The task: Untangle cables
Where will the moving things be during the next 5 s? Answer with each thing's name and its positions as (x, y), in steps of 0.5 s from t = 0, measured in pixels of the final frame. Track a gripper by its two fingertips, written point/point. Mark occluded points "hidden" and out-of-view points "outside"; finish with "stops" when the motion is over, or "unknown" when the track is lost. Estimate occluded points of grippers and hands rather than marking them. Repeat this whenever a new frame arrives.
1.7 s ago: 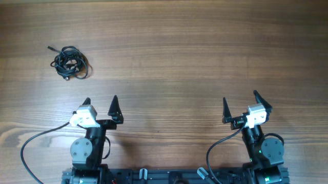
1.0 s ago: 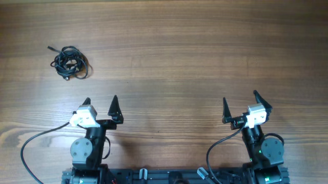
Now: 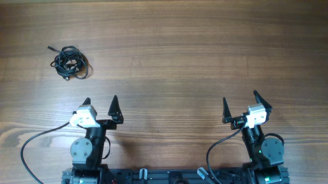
robot's left gripper: (90, 98)/(115, 97) (90, 98)/(115, 97) (90, 98)/(115, 97) (90, 98)/(115, 97) (90, 98)/(115, 97) (89, 98)/(115, 96) (85, 100)/(111, 97) (81, 94)/(109, 89) (92, 85)/(119, 77) (104, 81)/(104, 81) (103, 81)/(103, 81)

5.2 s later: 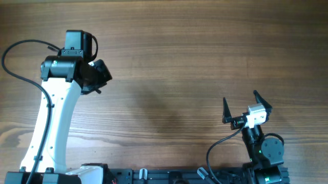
tangled black cable bundle: (70, 63) (70, 63) (70, 63) (70, 63) (70, 63) (69, 63) (70, 64) (89, 70) (120, 80) (142, 87) (154, 90)
robot's left gripper: (102, 80)/(102, 80) (100, 80)/(101, 80) (102, 83)/(104, 82) (101, 76)/(103, 75) (70, 61)/(82, 51) (77, 65)/(92, 56) (86, 63)/(87, 63) (85, 57)/(85, 57) (135, 58)/(135, 58) (175, 77)/(176, 77) (166, 75)/(189, 74)

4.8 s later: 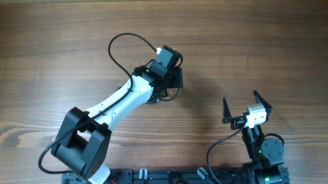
robot's left gripper: (171, 78)/(182, 77) (144, 69)/(168, 64) (139, 87)/(148, 83) (133, 80)/(151, 72) (129, 100)/(150, 92) (132, 99)/(150, 91) (131, 99)/(150, 91) (133, 99)/(148, 92) (137, 96)/(144, 93) (137, 92)/(144, 89) (136, 95)/(142, 92)

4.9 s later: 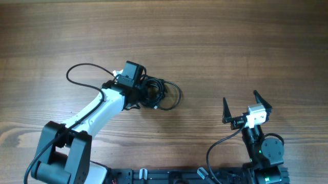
tangled black cable bundle: (156, 93) (156, 93) (156, 93) (156, 93) (155, 86) (159, 94) (165, 97) (169, 98) stops
robot's left gripper: (137, 96)/(143, 93) (141, 93)/(146, 90) (139, 98)/(143, 94) (138, 98)/(142, 94) (137, 93)/(137, 93) (141, 93)/(141, 93) (140, 97)/(140, 97) (155, 86)/(155, 86) (149, 90)/(149, 90) (162, 97)/(162, 97) (158, 93)/(158, 92)

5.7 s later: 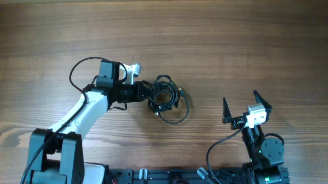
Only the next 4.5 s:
tangled black cable bundle: (167, 98) (167, 96) (169, 96) (174, 97) (179, 97) (179, 99) (178, 99) (188, 92) (196, 81) (180, 89)
robot's left gripper: (151, 92)/(151, 92) (152, 91)/(152, 91) (154, 91)/(154, 91) (154, 91)/(154, 91) (158, 93)/(158, 93) (165, 92)/(165, 92) (165, 93)/(165, 93) (156, 92)/(156, 92) (133, 91)/(135, 89) (157, 88)/(162, 84)
robot's right gripper: (225, 98)/(253, 91) (225, 98)/(253, 91) (225, 98)/(253, 91) (225, 98)/(253, 91) (218, 102)/(245, 91) (211, 101)/(233, 87) (180, 99)/(186, 99) (198, 88)/(200, 88) (199, 77)/(200, 77) (181, 85)/(182, 85)

